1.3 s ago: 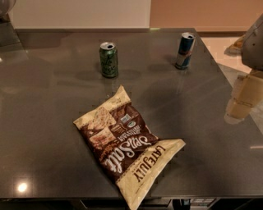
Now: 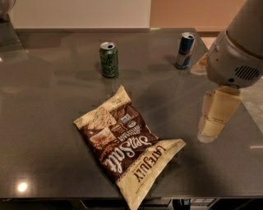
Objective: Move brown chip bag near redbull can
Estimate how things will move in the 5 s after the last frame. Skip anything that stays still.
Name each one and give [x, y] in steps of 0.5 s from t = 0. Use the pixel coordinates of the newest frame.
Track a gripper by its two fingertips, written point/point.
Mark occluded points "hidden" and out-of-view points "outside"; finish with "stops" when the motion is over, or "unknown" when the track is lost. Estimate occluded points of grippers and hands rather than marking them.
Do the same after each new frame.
brown chip bag: [125, 144] [125, 144] [125, 144] [125, 144] [125, 144] [123, 139] [130, 125] [143, 107] [151, 93] [158, 83] [164, 77]
robot gripper: [205, 139]/[192, 71] [186, 154]/[178, 86] [171, 167]/[166, 100] [164, 178]/[159, 110] [156, 177]/[152, 123] [154, 160]/[152, 133] [158, 137]/[157, 129] [169, 113]/[169, 106] [177, 95]/[177, 88] [184, 82]/[183, 76] [191, 74]/[190, 69]

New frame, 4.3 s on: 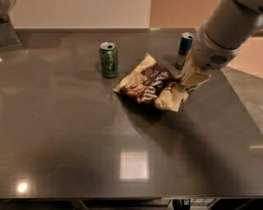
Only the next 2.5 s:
brown chip bag: [155, 85] [162, 79] [169, 73] [173, 70] [175, 69] [176, 69]
robot gripper: [182, 84]/[181, 78] [189, 77]/[188, 71] [196, 69]/[195, 64] [200, 68]/[199, 63] [202, 67]/[201, 62] [203, 67]/[201, 62]

